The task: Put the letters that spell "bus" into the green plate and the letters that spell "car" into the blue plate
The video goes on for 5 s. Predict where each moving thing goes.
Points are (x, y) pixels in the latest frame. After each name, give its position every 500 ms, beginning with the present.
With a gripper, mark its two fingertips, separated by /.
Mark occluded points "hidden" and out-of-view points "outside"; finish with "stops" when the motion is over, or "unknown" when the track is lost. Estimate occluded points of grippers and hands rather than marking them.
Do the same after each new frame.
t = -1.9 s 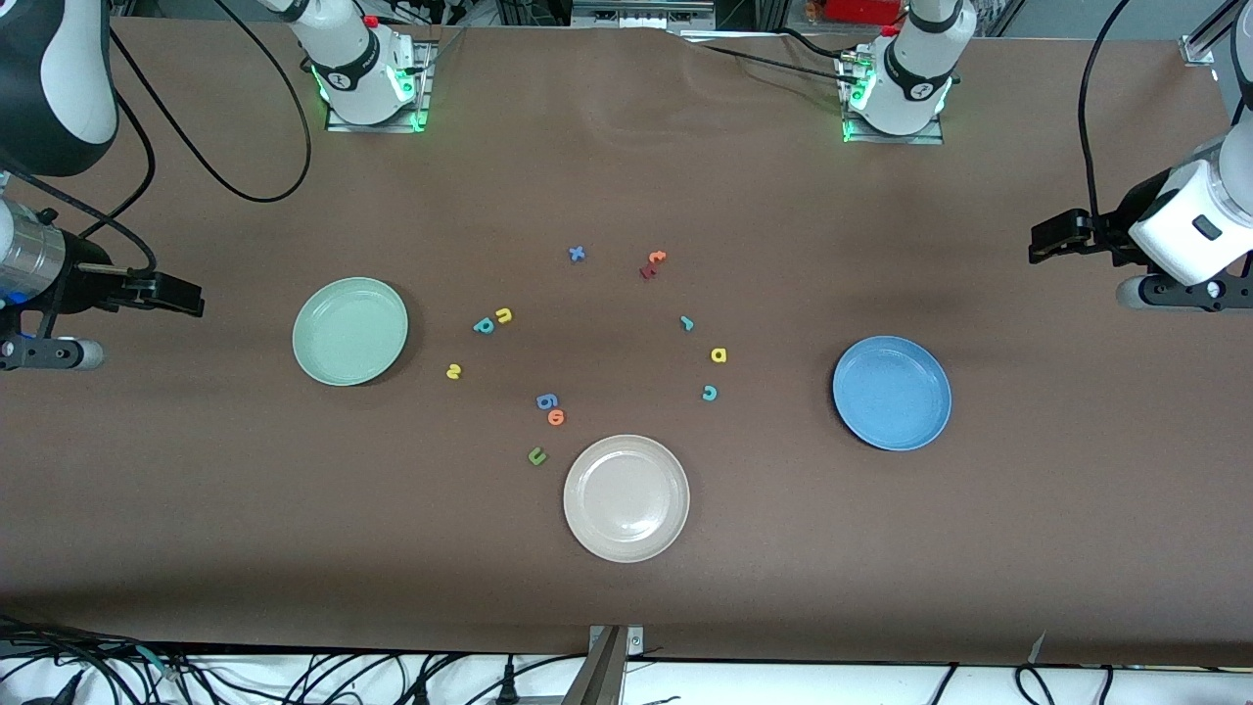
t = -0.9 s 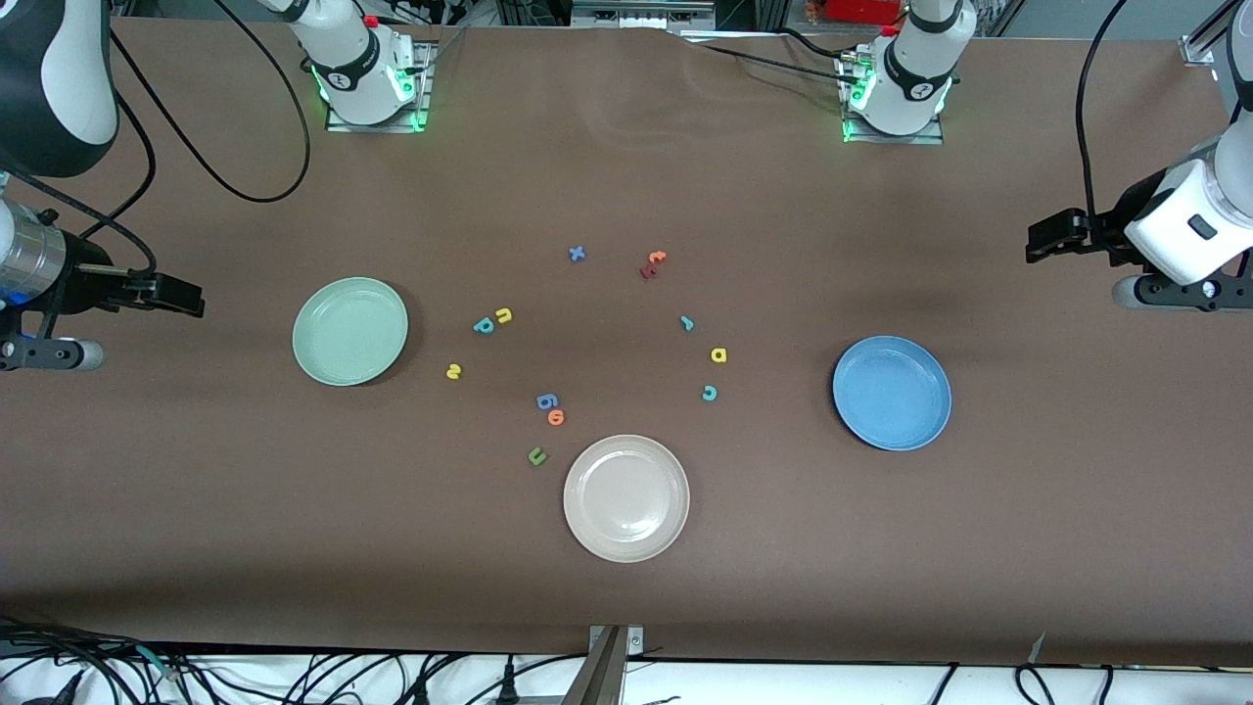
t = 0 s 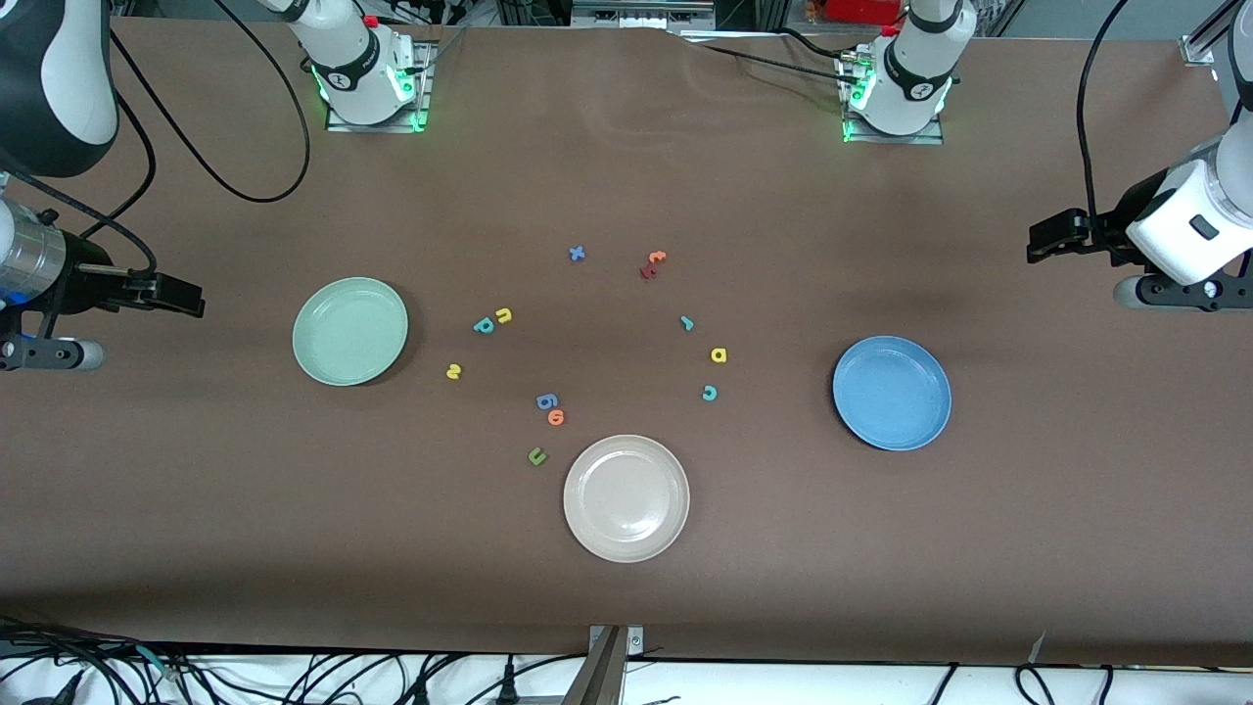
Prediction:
robot's right gripper: (125, 305)/(200, 310) (125, 305)/(200, 310) (125, 305)/(200, 310) (125, 305)/(200, 310) (125, 305)/(200, 310) (125, 305)/(200, 310) (122, 305)/(197, 310) (119, 298)/(193, 304) (175, 295)/(246, 308) (336, 291)/(396, 322) (432, 296)/(473, 336)

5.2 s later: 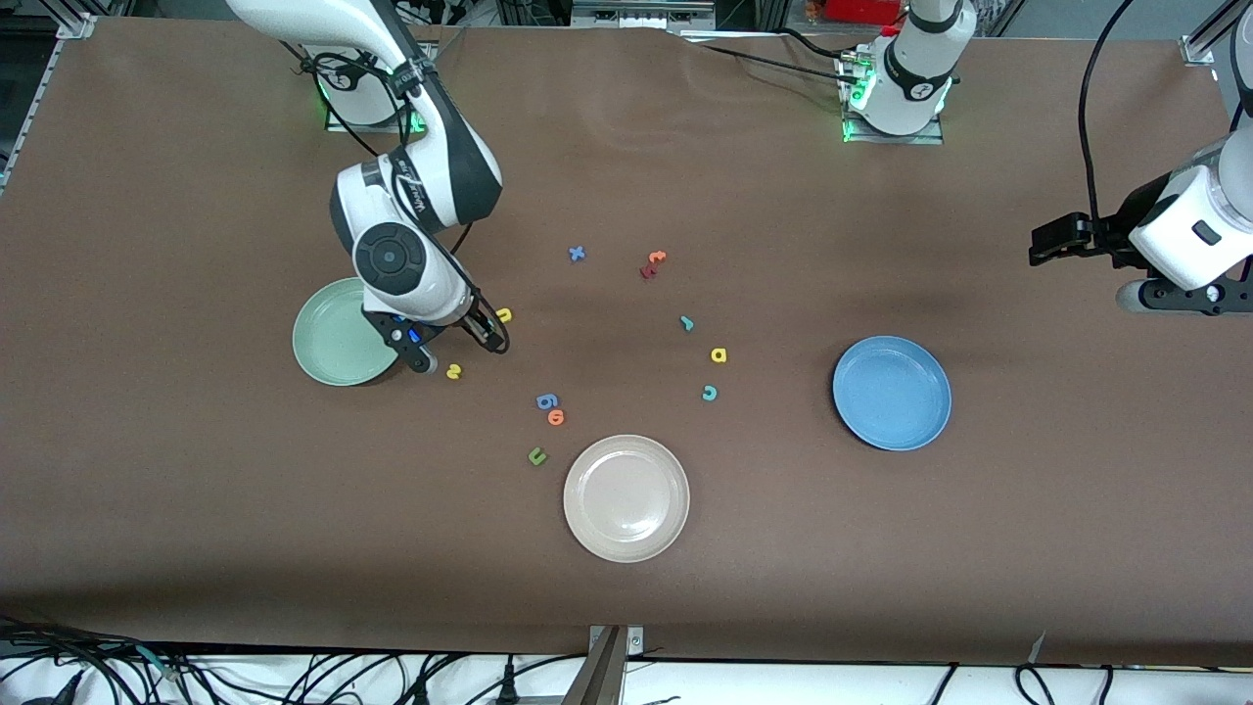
robot's left gripper: (1033, 257)/(1110, 259) (992, 264)/(1061, 270) (860, 336)/(920, 349) (752, 359)/(805, 367) (710, 354)/(758, 356) (706, 349)/(750, 349) (695, 348)/(736, 347) (702, 350)/(731, 349) (707, 351)/(722, 351) (729, 364)/(745, 364) (787, 378)/(803, 381)
robot's right gripper: (453, 294)/(490, 334) (472, 290)/(502, 328) (484, 297)/(510, 332) (493, 298)/(517, 332) (498, 303)/(516, 329) (505, 313)/(512, 323) (504, 310)/(511, 320) (429, 304)/(439, 314) (330, 319)/(343, 325) (320, 327)/(333, 332) (313, 325)/(341, 335)

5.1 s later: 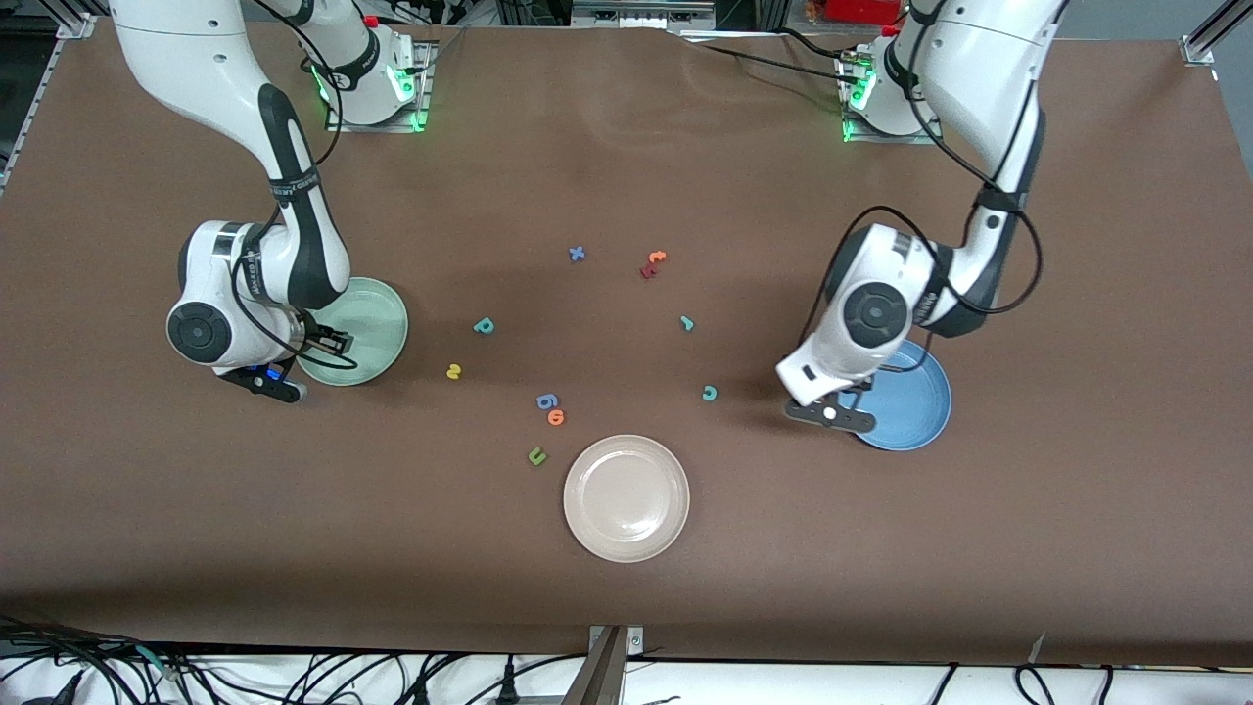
robot's left gripper: (809, 384)/(825, 387) (886, 401)/(904, 407) (813, 385)/(862, 399) (728, 378)/(779, 390) (685, 390)/(734, 400) (687, 398)/(732, 406) (689, 398)/(727, 406) (689, 395)/(725, 403) (695, 395)/(721, 400) (698, 393)/(717, 397) (706, 392)/(720, 395)
robot's right gripper: (309, 324)/(344, 337) (319, 320)/(366, 341) (419, 310)/(458, 343) (458, 312)/(489, 346) (474, 307)/(501, 339) (477, 312)/(500, 339) (484, 323)/(495, 335) (476, 319)/(488, 331) (394, 313)/(409, 325) (322, 315)/(339, 323) (329, 319)/(346, 327)

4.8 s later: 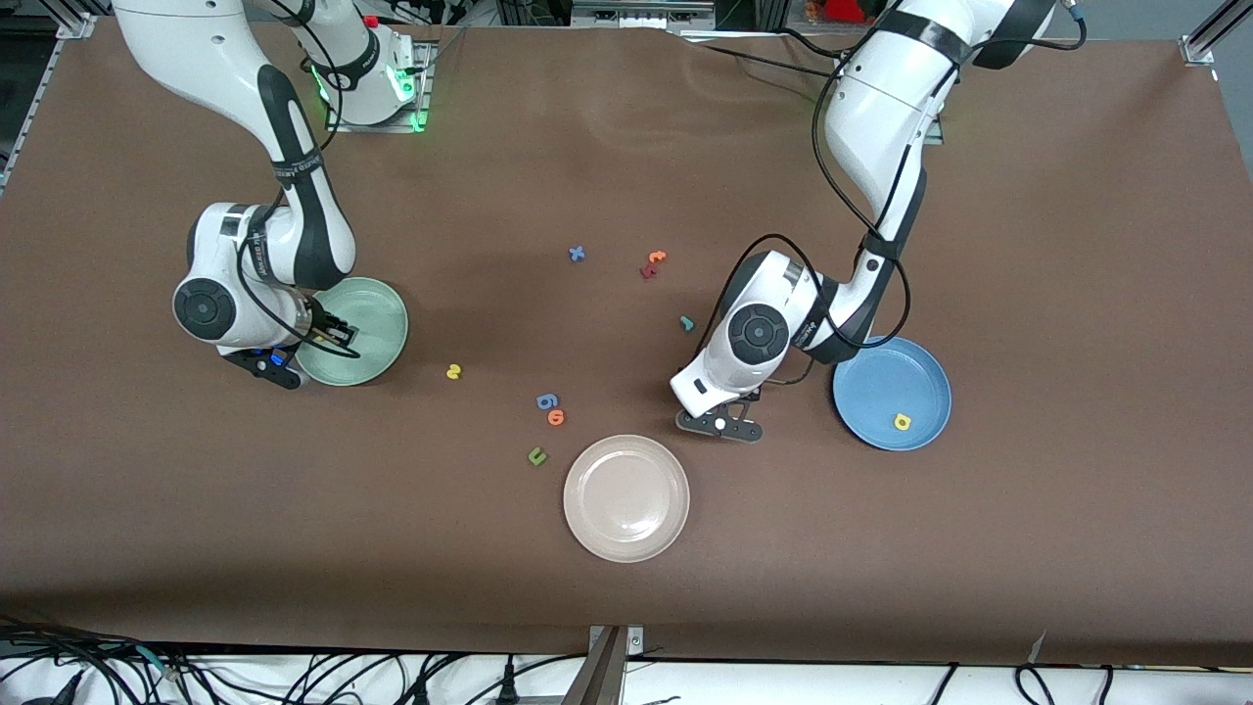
robot's left gripper: (701, 392)/(716, 395) (737, 395)/(750, 399) (845, 396)/(860, 402) (866, 387)/(881, 392) (864, 383)/(892, 391) (803, 365)/(855, 372) (702, 324)/(752, 315) (685, 329)/(731, 314) (671, 323)/(714, 308) (673, 322)/(708, 309) (679, 318)/(696, 312)
robot's right gripper: (329, 319)/(345, 327) (320, 315)/(357, 334) (355, 322)/(397, 348) (407, 343)/(446, 372) (427, 356)/(468, 379) (437, 362)/(470, 377) (443, 366)/(465, 375) (450, 370)/(460, 374) (423, 358)/(434, 363) (351, 325)/(362, 329) (352, 320)/(363, 325)

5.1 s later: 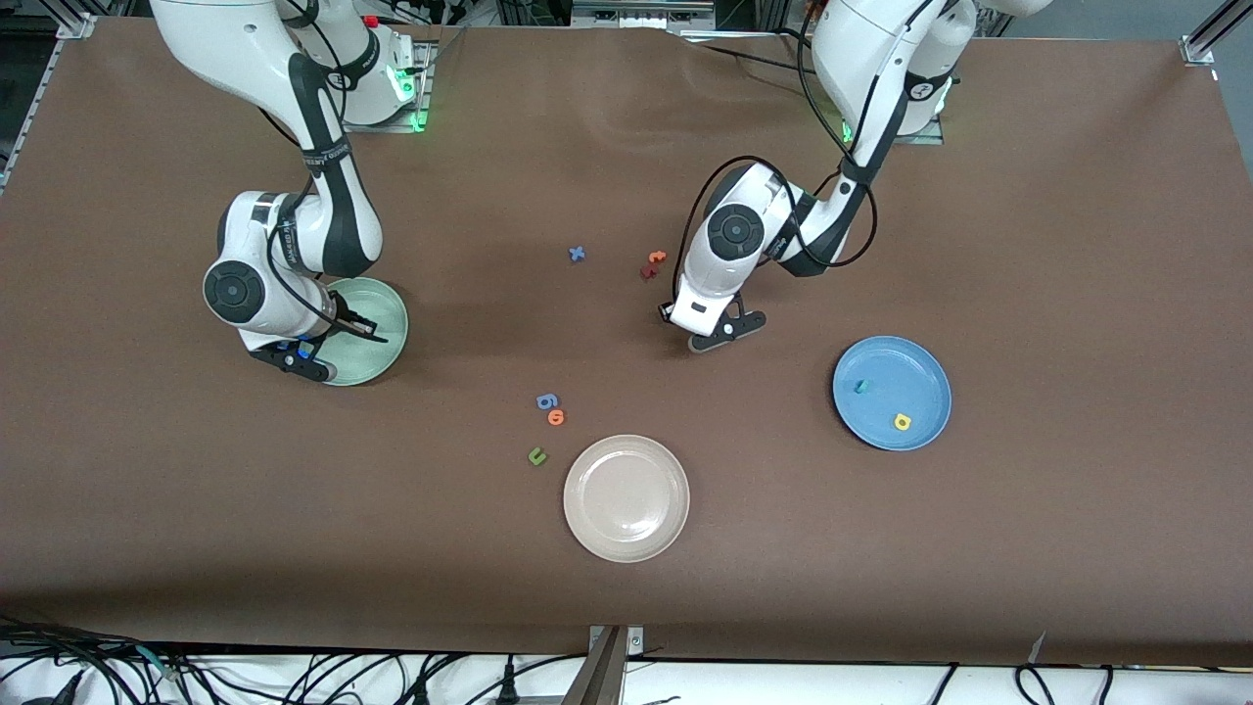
robot's left gripper: (681, 318)/(694, 313) (685, 317)/(691, 314) (689, 320)/(694, 318) (777, 356)/(784, 356) (871, 384)/(878, 385) (888, 389)/(902, 391) (926, 402)/(981, 406) (973, 384)/(1036, 387) (1003, 293)/(1073, 296) (1023, 246)/(1100, 251) (1046, 230)/(1124, 234)
robot's right gripper: (353, 320)/(364, 324) (343, 316)/(380, 331) (301, 304)/(350, 325) (203, 275)/(262, 300) (157, 265)/(223, 279) (170, 267)/(238, 281) (150, 276)/(216, 287) (129, 275)/(198, 283) stops

